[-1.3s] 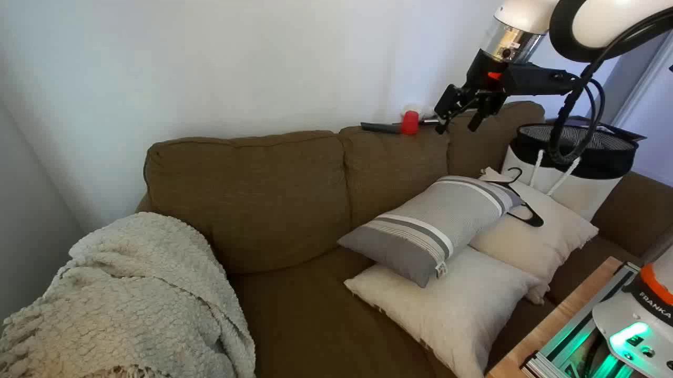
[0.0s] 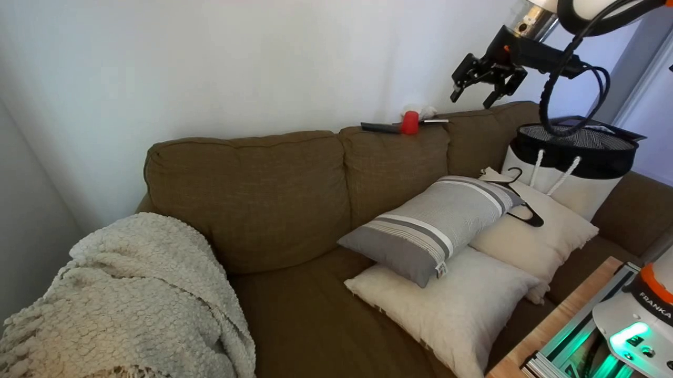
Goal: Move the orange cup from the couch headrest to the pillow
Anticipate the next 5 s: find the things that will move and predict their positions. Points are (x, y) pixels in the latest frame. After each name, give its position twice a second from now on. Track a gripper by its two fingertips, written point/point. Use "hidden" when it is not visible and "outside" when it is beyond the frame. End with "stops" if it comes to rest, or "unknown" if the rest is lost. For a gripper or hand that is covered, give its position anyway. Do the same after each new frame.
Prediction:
gripper: (484, 107)/(453, 102) (505, 86)/(481, 73) (491, 82)/(472, 66) (483, 81)/(464, 65) (482, 80)/(463, 65) (467, 87)/(450, 75) (455, 98)/(436, 97) (449, 98)/(431, 96) (429, 101)/(413, 103) (418, 111)/(403, 114) (417, 112)/(402, 114)

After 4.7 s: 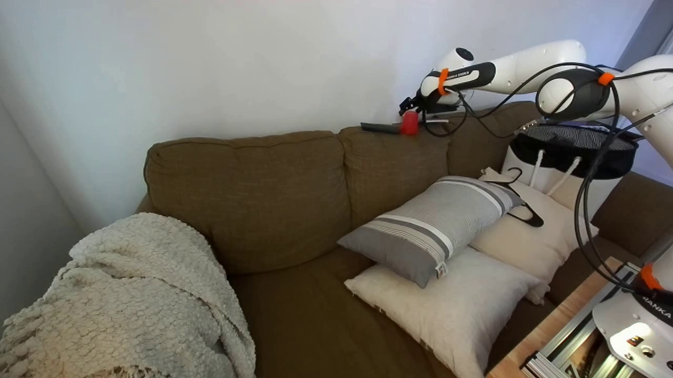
orange cup: (409, 123) (409, 123) (412, 114) (422, 98) (440, 105) (450, 131) (467, 156) (473, 151) (485, 151) (484, 164) (481, 171)
gripper: (416, 112)/(401, 114) (415, 116)/(404, 116) (418, 104)/(407, 105) (428, 89)/(416, 90) (448, 97)/(433, 96) (460, 125)/(444, 121) (480, 153)/(465, 147) (479, 147)/(463, 141) (501, 143)/(486, 136) (493, 160)/(478, 153) (495, 167)/(480, 160)

